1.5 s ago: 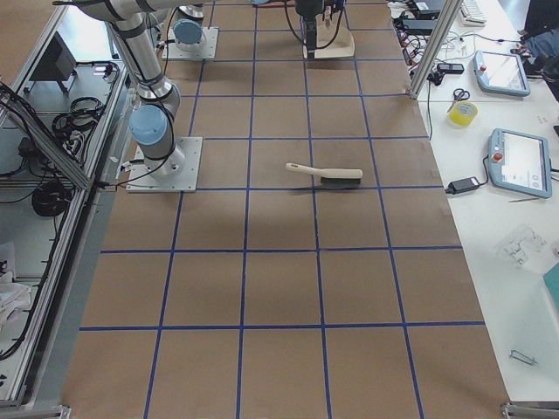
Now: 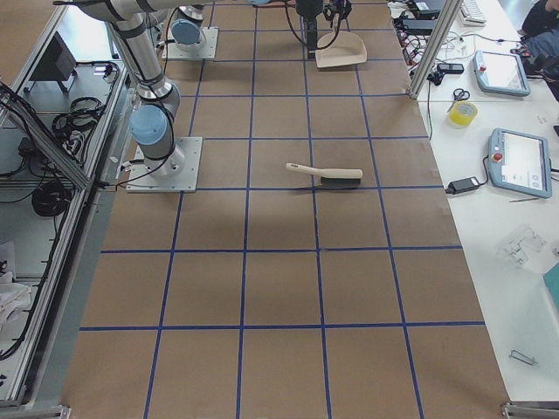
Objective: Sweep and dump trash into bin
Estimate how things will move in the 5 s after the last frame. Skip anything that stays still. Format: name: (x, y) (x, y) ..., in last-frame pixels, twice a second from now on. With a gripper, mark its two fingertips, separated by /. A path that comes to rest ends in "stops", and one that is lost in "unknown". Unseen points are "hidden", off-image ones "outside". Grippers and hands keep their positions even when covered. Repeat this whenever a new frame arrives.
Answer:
robot's left gripper: (338, 29)/(331, 30) (337, 31)/(331, 31) (335, 32)/(329, 33) (338, 32)/(327, 32) (343, 17)/(329, 16) outside outside outside outside outside outside

